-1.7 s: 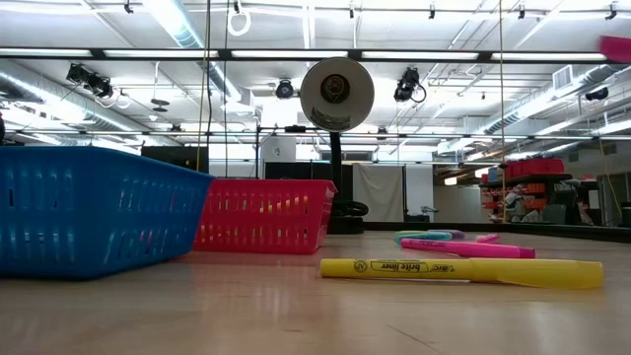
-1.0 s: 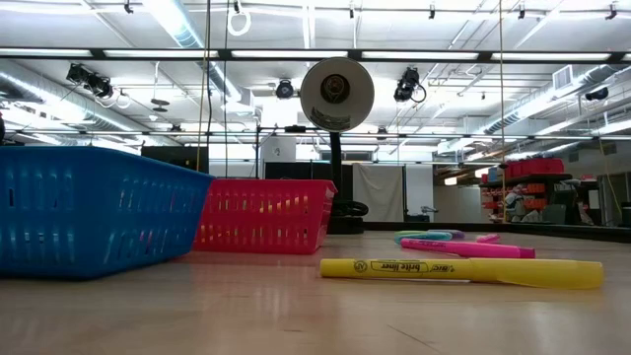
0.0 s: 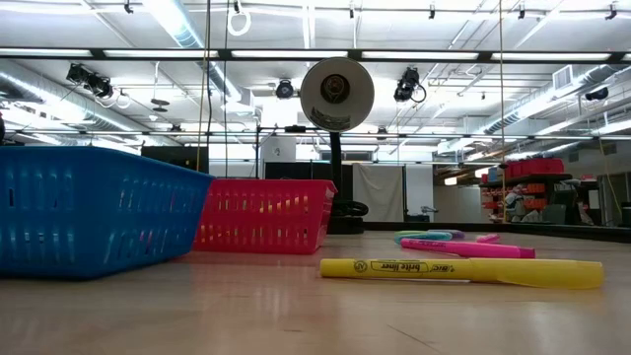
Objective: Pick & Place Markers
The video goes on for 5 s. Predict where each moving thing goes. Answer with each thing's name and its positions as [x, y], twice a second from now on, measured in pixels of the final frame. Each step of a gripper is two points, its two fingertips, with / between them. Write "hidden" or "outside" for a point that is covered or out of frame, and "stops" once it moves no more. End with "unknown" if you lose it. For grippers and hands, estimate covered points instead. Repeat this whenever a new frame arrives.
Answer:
pink highlighter: hidden hidden hidden hidden hidden hidden hidden hidden [215, 1] [236, 24] [261, 69]
robot's left gripper: outside outside outside outside outside outside outside outside [229, 1]/outside [192, 54]/[188, 51] [216, 87]/[213, 85]

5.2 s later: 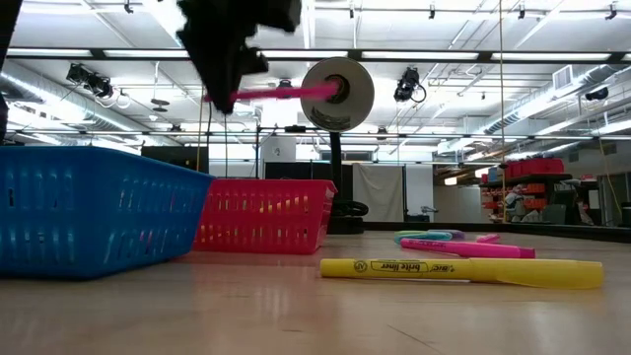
pink highlighter: [272, 94] [277, 146] [279, 167] hidden hidden hidden hidden hidden hidden hidden hidden
robot's left gripper: [223, 111]/[221, 109] [229, 164]/[226, 163] [228, 192]/[226, 191] [229, 194]/[218, 187] [227, 183]/[217, 174] [281, 106]/[277, 87] outside outside outside outside outside

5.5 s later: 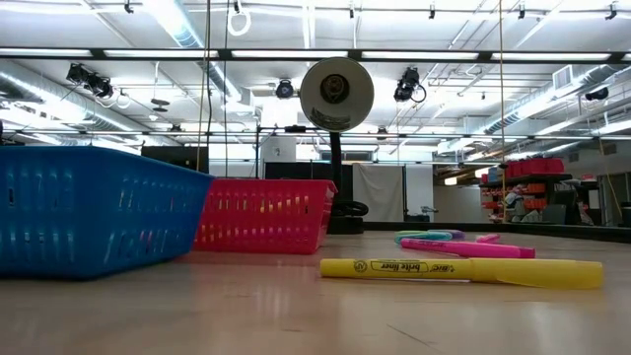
yellow highlighter: [461, 271] [461, 271] [461, 271] [461, 271] [461, 271] [461, 271] [461, 271] [459, 270] [454, 202] [427, 125] [393, 98]
robot's left gripper: outside [329, 44]/outside [366, 110]/[369, 63] [373, 155]/[387, 121] [359, 223]/[367, 216] [346, 266]/[351, 280] [340, 276]/[339, 284] [334, 286]/[334, 287] [349, 192]/[350, 190] [346, 97]/[346, 93] [312, 87]/[312, 84]

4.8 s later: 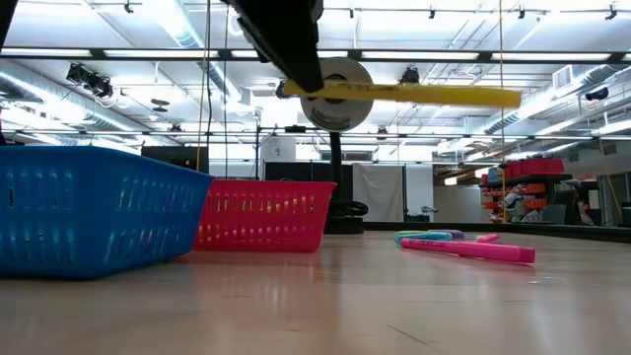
yellow highlighter: [402, 93] [379, 106] [366, 95] [304, 127] [276, 164] [270, 203] [264, 235] stops
robot's left gripper: [312, 89]/[312, 86] [288, 97]/[286, 95] [285, 97]/[283, 95] [244, 126]/[242, 125] [221, 162]/[220, 161] [222, 164]/[215, 159] [226, 157]/[219, 147] [238, 118]/[234, 103] [286, 52]/[285, 29] outside outside
robot's right gripper: outside outside outside outside outside outside outside outside outside [397, 10]/[418, 28] [405, 58]/[431, 73]

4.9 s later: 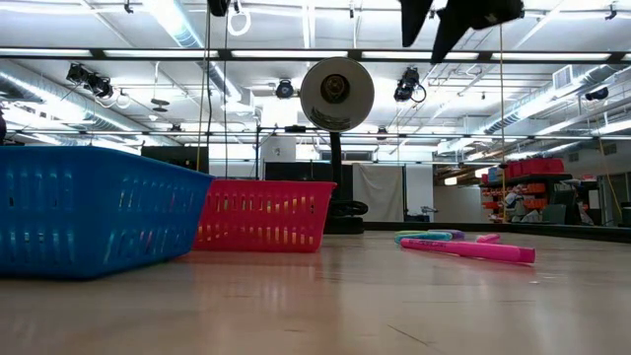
pink highlighter: [467, 248] [467, 248] [467, 248] [467, 248] [467, 248] [470, 249] [474, 249] [462, 200] hidden hidden hidden
robot's right gripper: [409, 47]/[434, 62] [429, 122]/[458, 133] [431, 161]/[462, 172] [432, 213]/[465, 220] [433, 251]/[465, 252] [446, 257]/[464, 257] [455, 258]/[461, 257] [444, 211]/[448, 212] [415, 111]/[418, 113] [364, 8]/[366, 13] outside

